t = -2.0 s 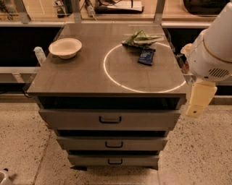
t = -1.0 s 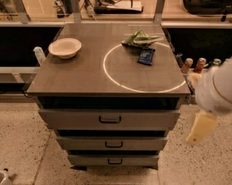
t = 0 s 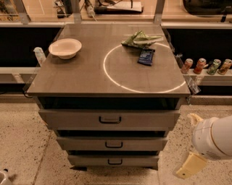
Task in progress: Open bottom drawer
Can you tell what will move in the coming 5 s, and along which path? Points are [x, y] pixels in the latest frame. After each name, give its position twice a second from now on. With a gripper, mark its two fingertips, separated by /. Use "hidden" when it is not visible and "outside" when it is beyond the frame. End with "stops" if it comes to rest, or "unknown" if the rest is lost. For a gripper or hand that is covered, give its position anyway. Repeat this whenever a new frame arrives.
robot gripper with cream fingers: [175, 174]/[188, 115] [163, 182]/[186, 135] [152, 180]/[177, 144] [151, 181]/[179, 147] [150, 179]/[179, 147] [149, 174]/[174, 148] [149, 168]/[163, 155] [152, 163]/[156, 157] [151, 160]/[155, 156] [150, 158]/[153, 156] [147, 160]/[149, 159]

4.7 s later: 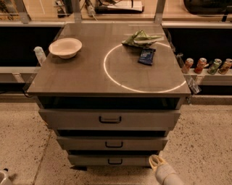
robot gripper with cream fingers: [150, 157]/[152, 156] [146, 162]/[148, 160] [141, 166]/[143, 164] [139, 166]/[142, 165] [140, 165]/[142, 164] [142, 162]/[144, 161] [143, 160]/[145, 159] [143, 158]/[145, 157] [141, 152]/[144, 150] [141, 151]/[144, 149] [142, 150]/[144, 149]

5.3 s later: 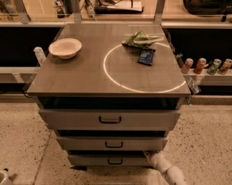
gray drawer with black handle: [114, 158] [114, 159] [114, 159] [113, 160] [113, 161] [113, 163] [113, 164] [113, 164] [113, 164] [113, 165] [113, 169]
robot gripper with cream fingers: [143, 150]/[145, 148] [141, 151]/[143, 149] [138, 152]/[140, 150] [137, 153]/[139, 151] [138, 154]/[140, 152] [138, 155]/[139, 153] [137, 158]/[139, 156] [138, 157]/[140, 155] [141, 159]/[142, 157] [139, 162]/[140, 159] [135, 167]/[136, 165]

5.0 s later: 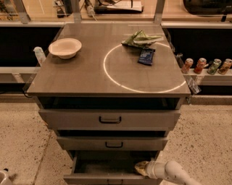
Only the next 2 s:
gray drawer with black handle: [113, 169] [113, 173] [113, 176] stops
robot gripper with cream fingers: [135, 167]/[136, 165] [136, 167]/[137, 165] [136, 167]/[138, 165] [140, 164]/[142, 162] [145, 161]/[147, 159]

